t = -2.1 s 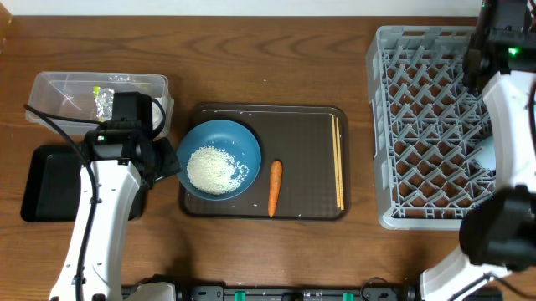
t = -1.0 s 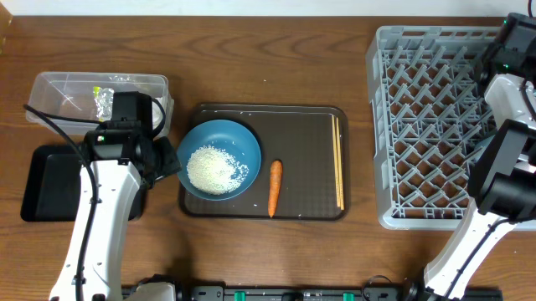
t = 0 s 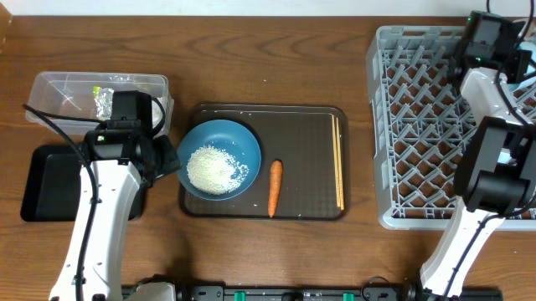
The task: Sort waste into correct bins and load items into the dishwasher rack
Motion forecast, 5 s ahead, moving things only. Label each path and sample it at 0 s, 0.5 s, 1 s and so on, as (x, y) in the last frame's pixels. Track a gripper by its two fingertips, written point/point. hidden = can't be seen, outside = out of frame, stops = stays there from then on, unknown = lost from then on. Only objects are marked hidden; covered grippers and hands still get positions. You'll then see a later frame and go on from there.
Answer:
small light blue bowl: (523, 65) hidden hidden hidden (471, 83) stops
wooden chopstick: (335, 161) (335, 161) (335, 161) (335, 161) (335, 161) (335, 161) (334, 161) (333, 161) (332, 161) (333, 163) (345, 136)
robot's right gripper: outside (484, 85)/(512, 80) (450, 70)/(489, 65) (401, 105)/(407, 105) (328, 136)/(333, 134) (322, 169)/(331, 168) (327, 175)/(337, 174) (325, 177)/(336, 177) (328, 179)/(331, 179) (330, 180)/(330, 180) (347, 152)/(347, 152)

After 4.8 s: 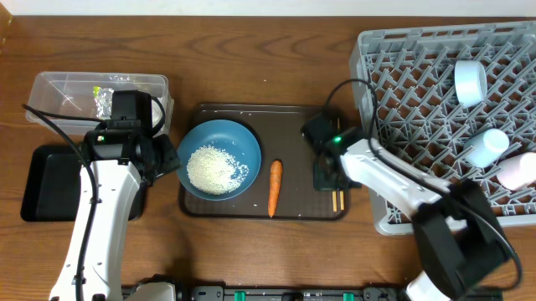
wooden chopstick: (333, 164) (376, 132) (386, 154) hidden hidden hidden hidden hidden hidden hidden hidden
wooden chopstick: (340, 163) (340, 163) (340, 163) (340, 163) (338, 163) (337, 163) (335, 163) (342, 145) (388, 138) hidden hidden
robot's left gripper: (149, 170)/(171, 160) (149, 170)/(171, 160) (149, 170)/(171, 160) (149, 170)/(171, 160) (149, 170)/(171, 160) (149, 170)/(171, 160) (149, 170)/(171, 160) (149, 170)/(171, 160) (149, 170)/(171, 160) (149, 170)/(171, 160) (170, 165)/(198, 156)
robot's right gripper: (334, 181)/(334, 181) (387, 154)/(387, 154) (390, 166)/(391, 166) (373, 134)/(387, 133) (329, 154)/(343, 152) (331, 169)/(343, 169) (336, 168)/(336, 168) (340, 155)/(340, 155) (400, 143)/(400, 143) (387, 155)/(391, 154) (397, 136)/(421, 136)

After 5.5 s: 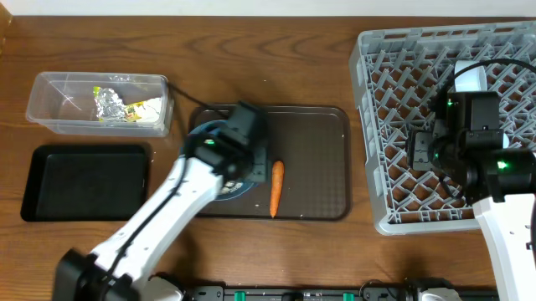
orange carrot: (276, 188) (276, 188) (276, 188) (274, 183) (257, 167) (180, 156) (99, 178) (81, 197) (81, 209) (81, 213) (81, 213)
robot's left gripper: (238, 167)/(266, 169) (268, 182)/(294, 188) (274, 183)/(296, 187) (278, 186)/(287, 188) (260, 157)/(269, 158) (150, 136)/(159, 132) (77, 175)/(82, 166) (72, 198)/(81, 176) (108, 142)/(124, 122) (223, 144)/(246, 138) (244, 153)/(267, 150)

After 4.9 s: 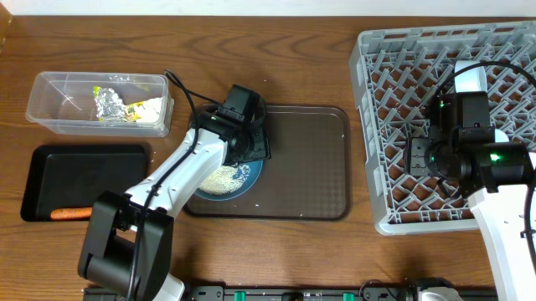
blue plate: (220, 160) (223, 159) (216, 162) (209, 162) (205, 167) (189, 165) (156, 166) (133, 160) (122, 157) (115, 156) (110, 156)
pile of white rice: (215, 171) (220, 171) (215, 173) (209, 175) (208, 180) (192, 179) (160, 178) (136, 173) (122, 174) (119, 180) (118, 187)
brown serving tray: (267, 161) (267, 161) (265, 162) (258, 163) stops
robot's left gripper: (244, 153)/(267, 150) (254, 163)/(274, 161) (255, 156)/(257, 156) (249, 162)/(250, 162) (246, 166)/(247, 166) (233, 160)/(234, 160) (191, 150)/(192, 150) (166, 137)/(166, 137) (133, 132)/(133, 132) (116, 127)/(116, 126) (107, 133)/(108, 133)

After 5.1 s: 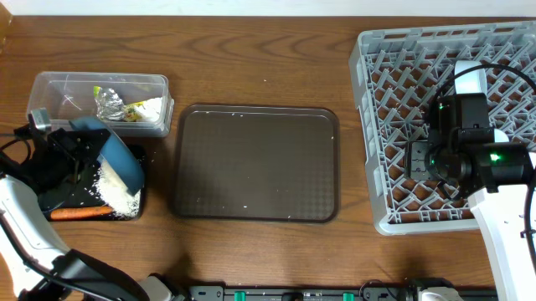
blue plate: (109, 156) (109, 155) (112, 156) (127, 156) (209, 145) (261, 157) (280, 164) (281, 165) (281, 165) (275, 167) (326, 111)
robot's left gripper: (107, 132)/(108, 132) (102, 130)/(102, 130) (97, 133)/(97, 133) (126, 130)/(126, 130) (234, 139)/(235, 139) (302, 162)/(303, 162) (286, 162)/(304, 166) (166, 172)/(198, 163) (155, 174)/(189, 162) stops
robot's right gripper: (407, 159)/(436, 161) (407, 162)/(436, 163) (407, 162)/(437, 164) (407, 162)/(437, 164) (407, 163)/(437, 164) (407, 164)/(437, 166) (403, 159)/(437, 161) (334, 124)/(362, 116) (305, 142)/(327, 135) (306, 157)/(306, 157) (366, 101)/(366, 101)

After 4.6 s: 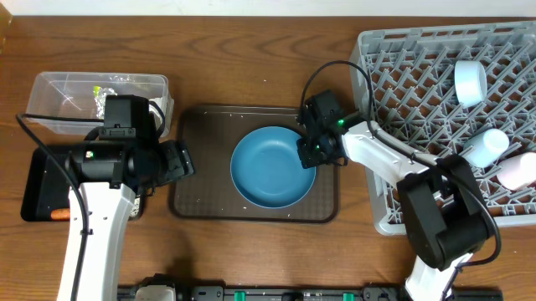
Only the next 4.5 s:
blue plate: (273, 167) (339, 97) (492, 42) (479, 62) (466, 69) (446, 67) (434, 73) (423, 78) (416, 82) (416, 82)
robot's left gripper: (156, 174)/(189, 162) (156, 174)/(189, 162) (156, 174)/(189, 162) (156, 176)/(189, 164) (156, 174)/(189, 162) (156, 174)/(189, 162) (156, 174)/(189, 162) (156, 174)/(189, 162) (157, 165)/(191, 154) (181, 184)/(215, 180)
robot's right gripper: (306, 157)/(306, 157) (399, 87)/(399, 87) (532, 78)/(532, 78) (496, 82)/(496, 82) (481, 80)/(481, 80) (457, 85)/(469, 84) (415, 103)/(447, 93) (391, 120)/(432, 113) (392, 108)/(441, 113) (419, 134)/(462, 150)

